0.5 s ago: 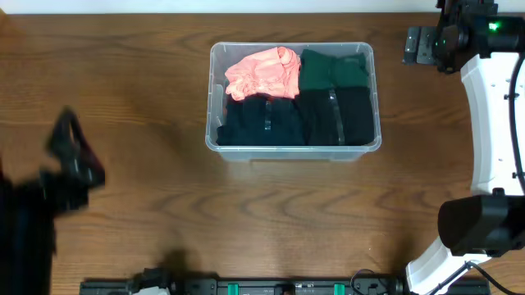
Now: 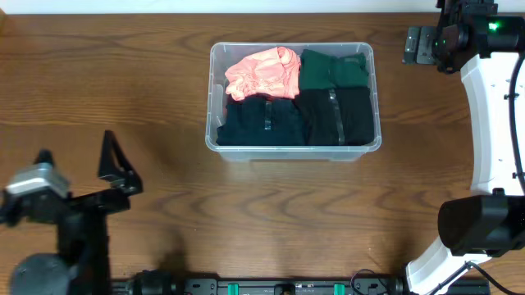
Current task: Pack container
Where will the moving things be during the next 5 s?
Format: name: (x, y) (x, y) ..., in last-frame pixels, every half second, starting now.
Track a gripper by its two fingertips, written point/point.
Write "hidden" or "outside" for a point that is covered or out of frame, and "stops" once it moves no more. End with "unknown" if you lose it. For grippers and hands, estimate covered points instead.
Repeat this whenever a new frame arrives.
robot's left gripper: (50, 146)/(110, 130) (92, 147)/(142, 138) (104, 157)/(150, 150) (126, 171)/(166, 161) stops
robot's right gripper: (414, 48)/(464, 51) (414, 48)/(464, 51) (414, 48)/(464, 51) (414, 48)/(464, 51) (414, 48)/(464, 51) (414, 48)/(464, 51) (443, 35)/(504, 42) (436, 64)/(496, 71) (403, 140)/(452, 141) (392, 157)/(438, 159) (389, 162)/(434, 164)

